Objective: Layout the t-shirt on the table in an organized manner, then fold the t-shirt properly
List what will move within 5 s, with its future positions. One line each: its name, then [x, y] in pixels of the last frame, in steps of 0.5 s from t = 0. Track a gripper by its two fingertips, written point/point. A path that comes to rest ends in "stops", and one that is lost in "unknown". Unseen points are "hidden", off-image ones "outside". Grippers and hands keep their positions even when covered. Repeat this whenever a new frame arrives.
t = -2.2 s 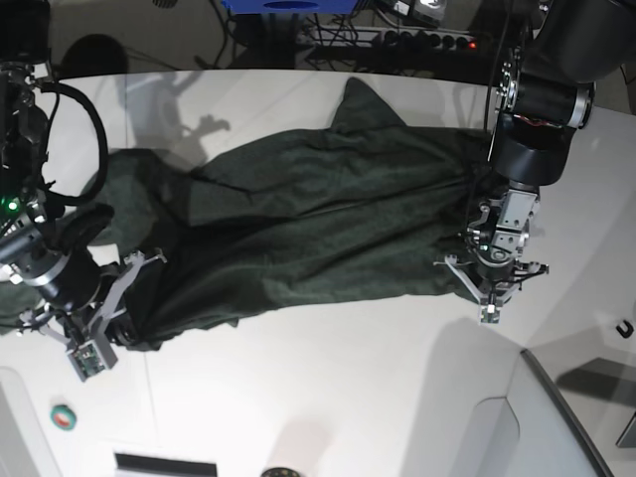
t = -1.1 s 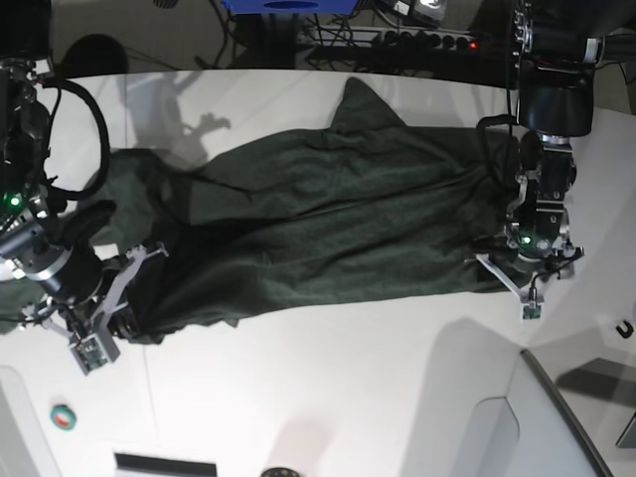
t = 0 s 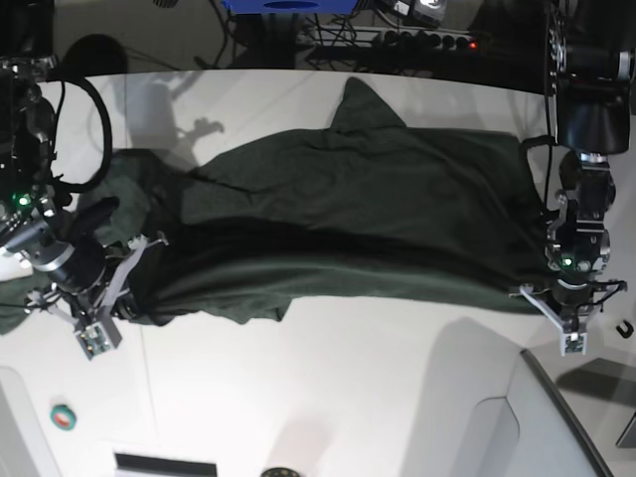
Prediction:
dark green t-shirt: [303, 221] [307, 218] [312, 216] [316, 214] [316, 214] [320, 209] [324, 205] [318, 221] [262, 336] [227, 391] [272, 330]
robot's left gripper: [562, 315]/[562, 315] [614, 354]/[614, 355] [601, 286]/[601, 286] [562, 299]/[519, 304] [544, 289]/[501, 288] [537, 251]/[529, 250] [542, 245]/[541, 245] [539, 340]/[538, 340] outside outside [515, 267]/[514, 267]
robot's right gripper: [146, 316]/[143, 317] [127, 309]/[125, 310] [144, 261]/[142, 262] [147, 255]/[145, 256] [159, 254]/[157, 254] [159, 253]/[157, 254] [153, 253]/[151, 254] [146, 324]/[144, 325] outside [38, 468]/[36, 469] [131, 223]/[129, 224]

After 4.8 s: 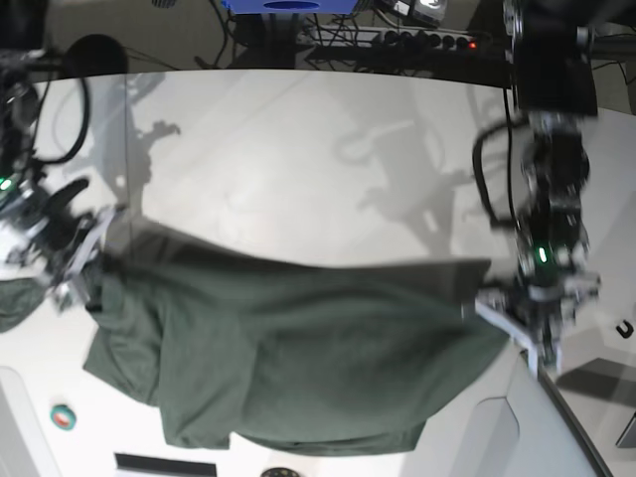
dark green t-shirt: [268, 345] [278, 308] [278, 307] [278, 307] [278, 307] [278, 307] [278, 307] [278, 305] [280, 293] [277, 267] [275, 259]
robot's left gripper: [521, 341]/[520, 341] [516, 226]/[515, 226] [526, 221]/[514, 220] [582, 224]/[557, 227] [579, 215]/[555, 218] [578, 208]/[554, 210] [578, 208]/[554, 210] [578, 211]/[554, 214] [579, 219]/[555, 222] [580, 221]/[557, 224] [581, 227]/[558, 230]
robot's right gripper: [112, 280]/[110, 281] [133, 191]/[131, 191] [144, 174]/[106, 183] [173, 285]/[130, 295] [199, 274]/[161, 282] [197, 258]/[159, 266] [208, 257]/[176, 263] [193, 267]/[192, 268] [213, 184]/[211, 185] [205, 114]/[204, 115] [205, 111]/[188, 119]

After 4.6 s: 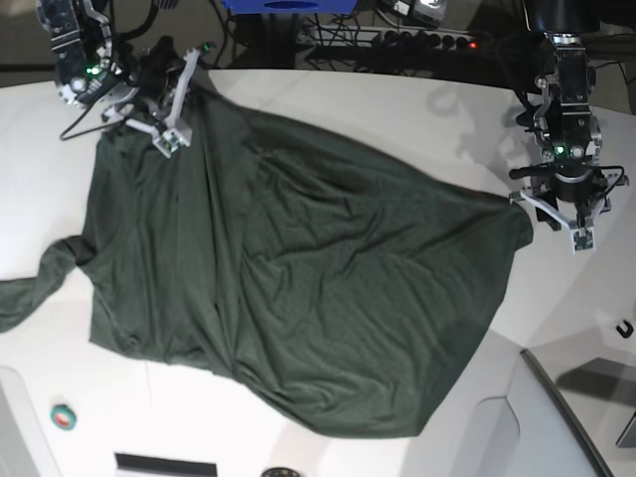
dark green t-shirt: [276, 261] [275, 258] [274, 254] [274, 254] [274, 254] [274, 254] [274, 254] [275, 256] [278, 259] [274, 232] [275, 261]
robot's left gripper: [580, 223]/[556, 226] [581, 227]/[557, 231] [569, 230]/[537, 237] [556, 203]/[531, 223] [556, 209]/[518, 239] [538, 217]/[504, 249] [501, 234]/[500, 235] [499, 230]/[498, 231] [528, 246]/[526, 247] [586, 224]/[584, 225] [569, 385]/[568, 386]
robot's right gripper: [206, 100]/[204, 101] [198, 117]/[169, 130] [124, 150]/[93, 147] [129, 149]/[99, 146] [132, 148]/[102, 145] [133, 148]/[103, 144] [129, 144]/[103, 136] [138, 152]/[111, 141] [86, 170]/[85, 170] [56, 123]/[55, 123] [14, 317]/outside

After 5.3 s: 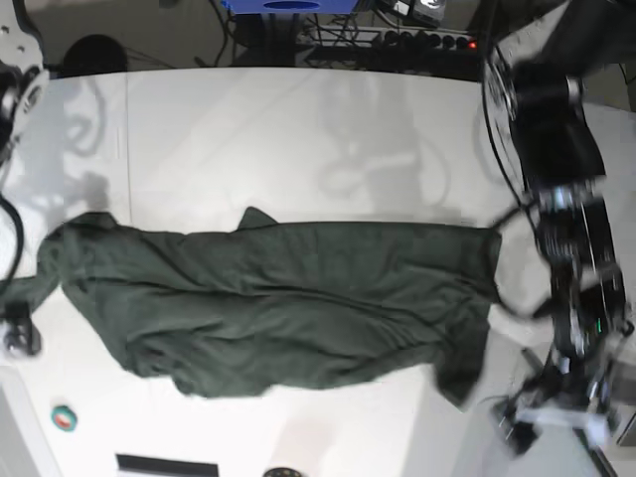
dark green t-shirt: [277, 301] [278, 303] [279, 305] [279, 305] [279, 305] [276, 301] [261, 282] [254, 275] stops
robot's left gripper: [567, 420]/[512, 455] [562, 282]/[508, 307] [552, 257]/[492, 264] [518, 253]/[518, 254] [531, 246]/[531, 246] [550, 242]/[550, 242] [548, 248]/[548, 248] [550, 254]/[550, 254] [540, 233]/[540, 234] [606, 172]/[606, 172] [602, 169]/[602, 169]
robot's right gripper: [52, 364]/outside [67, 295]/[12, 292] [75, 240]/[45, 241] [63, 218]/[59, 218] [90, 237]/[53, 227] [89, 236]/[86, 236] [67, 166]/[65, 166] [93, 205]/[48, 209] [112, 282]/[75, 283] [237, 204]/[195, 228] [270, 199]/[231, 223]

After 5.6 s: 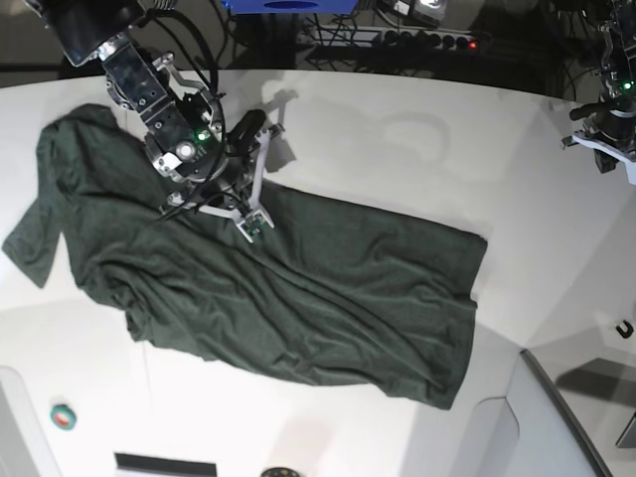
dark green t-shirt: [252, 272] [252, 266] [251, 266] [250, 266] [251, 265] [252, 263] [252, 262] [258, 248] [258, 247] [252, 255] [252, 255]
robot's right gripper: [254, 190]/[251, 192] [247, 229]/[244, 232] [334, 165]/[300, 199] [359, 192]/[331, 221] [353, 178]/[352, 179] [394, 183]/[368, 212] [363, 193]/[341, 213] [367, 159]/[366, 161] [368, 244]/[366, 246] [340, 274]/[304, 296] [368, 183]/[337, 207]

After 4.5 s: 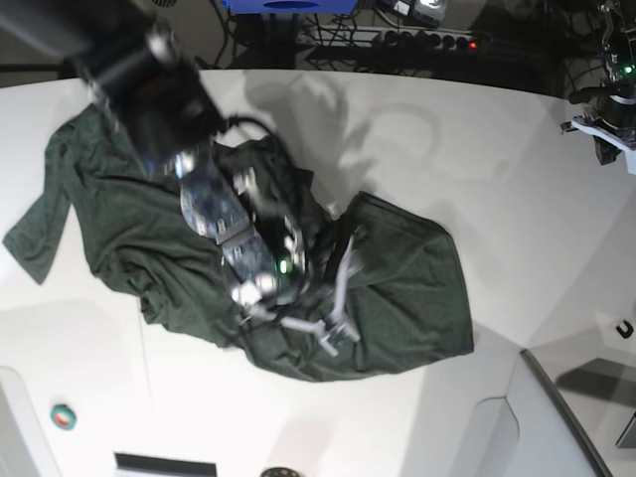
robot's left gripper: [602, 160]/[602, 160] [601, 158]/[601, 158] [601, 158]/[601, 158] [601, 160]/[601, 160] [598, 158]/[598, 158] [594, 155]/[594, 156] [528, 231]/[512, 235] [440, 273]/[414, 277] [418, 275]/[393, 280] [441, 269]/[406, 279] [427, 273]/[423, 274]
robot's right gripper: [340, 274]/[304, 296] [368, 183]/[337, 207] [367, 213]/[336, 233] [369, 211]/[366, 213] [437, 248]/[435, 251] [382, 309]/[353, 338] [296, 302]/[257, 316] [169, 222]/[130, 230] [155, 217]/[117, 226] stops

